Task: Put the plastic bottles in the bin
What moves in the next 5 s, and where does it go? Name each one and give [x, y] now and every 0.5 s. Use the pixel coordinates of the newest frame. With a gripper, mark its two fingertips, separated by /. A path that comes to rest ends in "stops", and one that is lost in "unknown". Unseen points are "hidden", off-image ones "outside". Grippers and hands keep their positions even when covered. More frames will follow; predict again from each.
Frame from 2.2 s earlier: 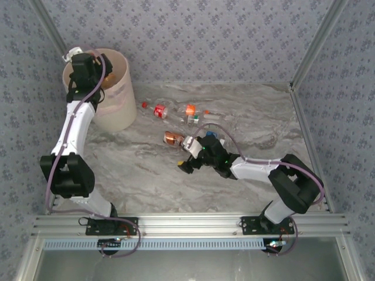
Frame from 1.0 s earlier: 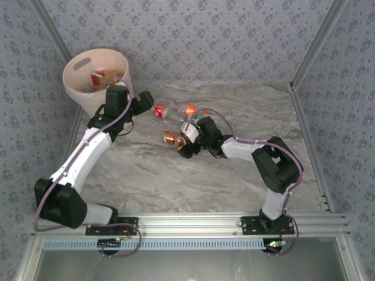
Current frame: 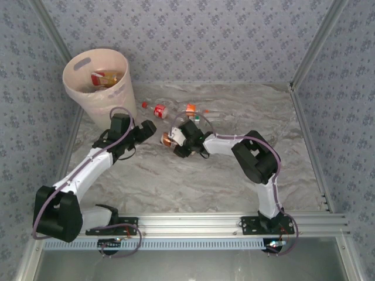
brown-label plastic bottle: [173, 141] [174, 141] [174, 139] [173, 137] [161, 124] [131, 93] [101, 62] [98, 60] [99, 62] [97, 65] [94, 67]
robot's left gripper: [138, 139]/[152, 127] [149, 136]/[161, 125] [162, 138]/[175, 128] [168, 133]/[175, 128] [167, 123]/[175, 119] [142, 83]/[152, 79] [90, 48]/[102, 41] [72, 60]/[78, 50] [83, 63]/[88, 45] [76, 67]/[85, 47] [98, 74]/[113, 59]
robot's right gripper: [177, 150]/[182, 143] [177, 153]/[182, 147] [170, 145]/[175, 142] [167, 146]/[174, 141] [175, 146]/[188, 133] [205, 132]/[224, 126] [213, 130]/[234, 127] [217, 127]/[239, 126] [221, 129]/[242, 129] [219, 133]/[239, 133] [208, 143]/[225, 137]

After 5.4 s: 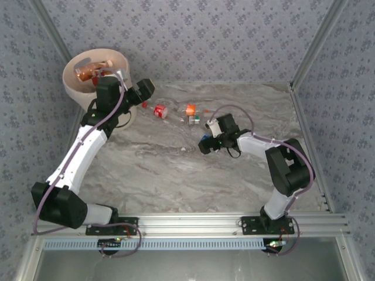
blue-label clear bottle: [204, 139] [202, 135] [200, 131] [195, 125] [184, 124] [181, 125] [173, 117] [141, 89] [112, 66] [110, 72] [110, 77]
robot's left gripper: [135, 94]/[150, 84] [135, 114]/[150, 106] [135, 115]/[151, 107] [153, 117]/[167, 111] [171, 121]/[186, 118] [175, 116]/[185, 114] [170, 110]/[179, 106] [135, 67]/[147, 64] [76, 46]/[90, 39] [86, 57]/[98, 50] [92, 63]/[107, 52]
robot's right gripper: [202, 146]/[217, 138] [199, 147]/[213, 139] [202, 145]/[213, 139] [192, 136]/[202, 132] [178, 132]/[185, 130] [174, 136]/[181, 133] [176, 134]/[190, 125] [203, 126]/[222, 121] [210, 127]/[231, 123] stops

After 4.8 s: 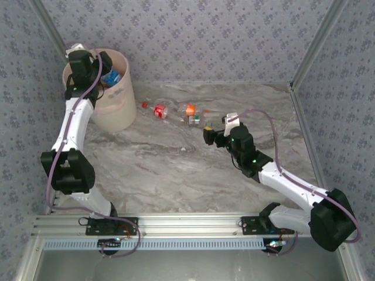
green-capped clear bottle: [203, 120] [203, 120] [203, 120] [203, 120] [203, 120] [202, 121] [201, 123] [199, 125] [197, 127] [189, 131] [183, 131]
robot's left gripper: [92, 64]/[103, 56] [92, 64]/[108, 53] [109, 62]/[128, 52] [140, 83]/[159, 80] [146, 108]/[163, 106] [145, 112]/[162, 109] [146, 114]/[162, 110] [147, 116]/[163, 111] [161, 117]/[173, 110] [170, 122]/[183, 116] [172, 119]/[182, 113]
robot's right gripper: [207, 127]/[228, 123] [207, 128]/[228, 124] [211, 129]/[231, 125] [210, 123]/[226, 115] [208, 120]/[217, 106] [210, 130]/[215, 116] [207, 135]/[211, 124] [207, 133]/[212, 123] [198, 139]/[206, 133] [186, 139]/[194, 134] [179, 145]/[186, 140]

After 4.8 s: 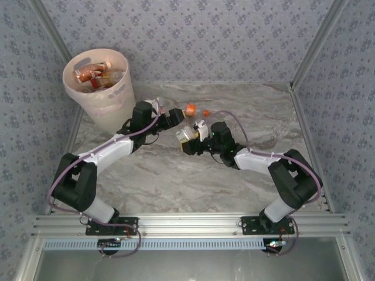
green-capped clear bottle: [185, 133] [179, 126] [172, 117] [161, 105] [119, 77] [94, 70] [90, 81] [89, 84] stops
robot's left gripper: [172, 120]/[183, 114] [175, 118]/[181, 115] [168, 102]/[174, 100] [147, 78]/[154, 76] [96, 38]/[105, 35] [70, 42]/[77, 37] [65, 74]/[79, 58] [58, 74]/[73, 56] [78, 75]/[93, 60] [116, 64]/[136, 55] [153, 97]/[170, 87]
robot's right gripper: [181, 144]/[188, 138] [179, 146]/[186, 141] [183, 145]/[195, 133] [210, 131]/[228, 126] [216, 126]/[236, 123] [216, 126]/[236, 124] [216, 128]/[236, 127] [216, 130]/[235, 128] [215, 130]/[234, 129] [208, 129]/[226, 127] [213, 128]/[232, 127]

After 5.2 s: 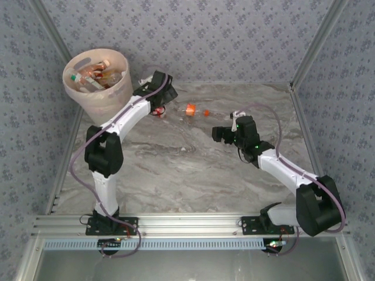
red-label cola bottle: [161, 111] [161, 111] [162, 111] [161, 113] [159, 118] [159, 101] [145, 67] [103, 48] [98, 54] hidden hidden
robot's left gripper: [153, 104]/[169, 93] [152, 115]/[165, 102] [154, 118]/[164, 108] [156, 118]/[165, 112] [155, 124]/[164, 120] [158, 106]/[168, 104] [143, 67]/[155, 64] [93, 47]/[103, 39] [89, 48]/[98, 39] [85, 57]/[100, 39] [91, 55]/[107, 39]
robot's right gripper: [216, 129]/[235, 128] [220, 132]/[240, 132] [221, 133]/[242, 133] [222, 133]/[242, 132] stops

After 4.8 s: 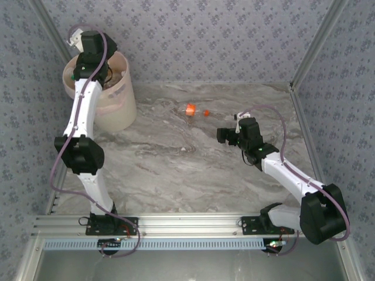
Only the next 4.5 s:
green-capped clear bottle: [88, 84] hidden hidden [82, 84] hidden hidden [80, 84] stops
red-label cola bottle: hidden hidden [114, 68] [111, 70] [109, 73] [105, 76] [103, 76] stops
robot's left gripper: [89, 58]/[104, 41] [96, 67]/[109, 51] [99, 64]/[115, 51] [99, 58]/[116, 57] [101, 64]/[115, 62] [97, 68]/[115, 65] [100, 57]/[118, 49] [129, 81]/[145, 74] [138, 101]/[153, 94] [139, 101]/[153, 96]
robot's right gripper: [221, 130]/[242, 130] [221, 130]/[242, 130] [220, 132]/[240, 131] [220, 132]/[240, 131] [220, 132]/[240, 132] [219, 132]/[239, 132] [206, 121]/[223, 115] [198, 115]/[209, 104] [194, 119]/[202, 107] [191, 116]/[195, 110]

